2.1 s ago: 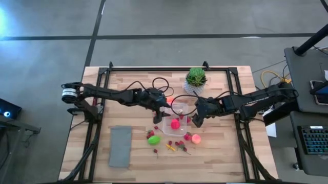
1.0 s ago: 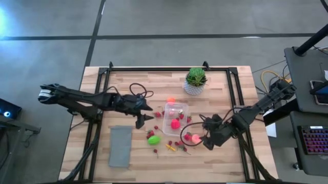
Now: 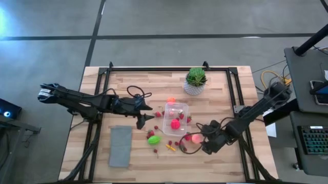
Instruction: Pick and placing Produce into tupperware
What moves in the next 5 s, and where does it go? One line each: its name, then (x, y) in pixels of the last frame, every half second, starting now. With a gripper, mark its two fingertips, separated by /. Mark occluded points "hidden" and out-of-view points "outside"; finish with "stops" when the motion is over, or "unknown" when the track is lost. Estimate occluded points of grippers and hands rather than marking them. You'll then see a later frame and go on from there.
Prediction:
pink peach: (196, 139) (196, 139) hidden hidden hidden (192, 122) (178, 114) (171, 114) (176, 111) stops
robot's left gripper: (152, 109)/(154, 115) (151, 109)/(152, 116) (151, 109)/(152, 116) (151, 109)/(153, 116) (151, 109)/(152, 116) (151, 109)/(152, 116) (148, 111)/(150, 118) (146, 117)/(148, 124) (147, 128)/(146, 135) (153, 132)/(152, 139) (155, 137)/(156, 145)
robot's right gripper: (200, 142)/(203, 134) (197, 145)/(200, 136) (194, 142)/(197, 134) (194, 141)/(197, 134) (195, 141)/(198, 134) (189, 123)/(193, 116) (175, 117)/(180, 111) (172, 118)/(178, 110) (179, 114)/(186, 105) (197, 121)/(203, 110) (203, 124)/(210, 114)

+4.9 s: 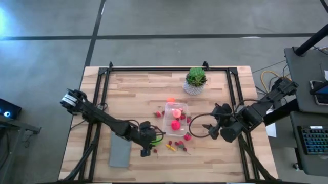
green starfruit: (156, 141) (156, 141) (158, 140) (160, 140) (161, 140) (163, 140) (163, 141) (163, 141) (163, 141) (162, 139) (169, 118)
robot's left gripper: (156, 138)/(156, 145) (154, 138)/(155, 145) (154, 138)/(155, 146) (157, 138)/(158, 145) (159, 137)/(161, 144) (160, 137)/(162, 145) (160, 137)/(162, 146) (160, 137)/(163, 147) (161, 138)/(162, 144) (162, 137)/(164, 144) (170, 115)/(173, 122)

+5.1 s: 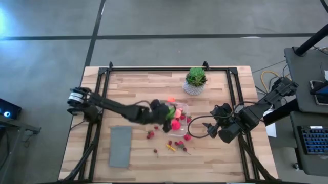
robot's left gripper: (170, 110)/(173, 116) (166, 109)/(171, 117) (154, 121)/(154, 130) (157, 122)/(157, 130) (158, 124)/(158, 130) (158, 125)/(158, 129) (158, 125)/(158, 129) (158, 125)/(159, 129) (157, 126)/(157, 130) (156, 127)/(156, 130) (159, 125)/(159, 127)
robot's right gripper: (203, 122)/(210, 113) (202, 118)/(209, 109) (200, 110)/(209, 103) stops

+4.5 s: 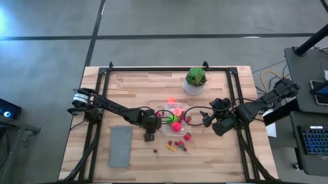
robot's left gripper: (156, 127)/(156, 130) (159, 125)/(159, 127) (167, 111)/(167, 114) (173, 111)/(174, 116) (159, 103)/(159, 111) (155, 104)/(156, 112) (150, 107)/(151, 115) (148, 105)/(150, 112) stops
robot's right gripper: (200, 111)/(209, 103) (200, 111)/(209, 103) (200, 111)/(209, 104) (201, 114)/(209, 106) (200, 115)/(208, 108) (197, 126)/(204, 116) (192, 122)/(197, 114) (190, 121)/(194, 112) (188, 123)/(190, 113) (186, 124)/(189, 114) (187, 124)/(189, 116)

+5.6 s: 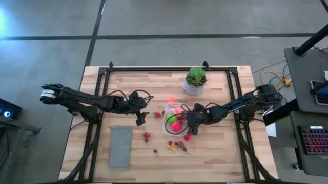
robot's left gripper: (147, 105)/(149, 112) (148, 105)/(150, 112) (148, 105)/(150, 112) (148, 105)/(150, 112) (148, 104)/(150, 111) (148, 104)/(150, 111) (148, 104)/(150, 111) (148, 104)/(151, 111) (148, 105)/(151, 112) (156, 112)/(156, 119) (157, 112)/(158, 118)
robot's right gripper: (187, 122)/(189, 117) (189, 120)/(191, 116) (192, 122)/(194, 114) (193, 124)/(194, 117) (194, 124)/(194, 117) (194, 123)/(195, 118) (194, 122)/(194, 118) (183, 114)/(184, 109) (181, 113)/(183, 106) (189, 110)/(194, 103) (192, 111)/(197, 104)

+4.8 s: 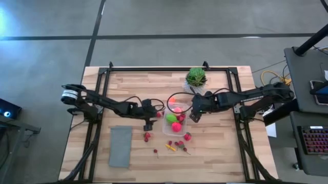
red strawberry: (158, 114) (158, 114) (158, 114) (158, 114) (157, 115) (156, 115) (155, 116) (155, 116) (159, 115) (173, 114) (183, 112)
robot's left gripper: (157, 113)/(157, 120) (158, 110)/(159, 117) (158, 111)/(159, 118) (158, 111)/(159, 117) (157, 112)/(158, 116) (157, 111)/(158, 116) (158, 112)/(158, 117) (156, 112)/(156, 117) (156, 113)/(156, 116) (163, 106)/(163, 110) (158, 106)/(159, 111)
robot's right gripper: (192, 110)/(197, 104) (192, 111)/(197, 104) (192, 111)/(197, 104) (192, 111)/(197, 104) (191, 111)/(196, 104) (191, 111)/(196, 104) (191, 110)/(196, 104) (191, 110)/(197, 104) (192, 110)/(197, 104) (192, 111)/(197, 105) (201, 113)/(206, 106)

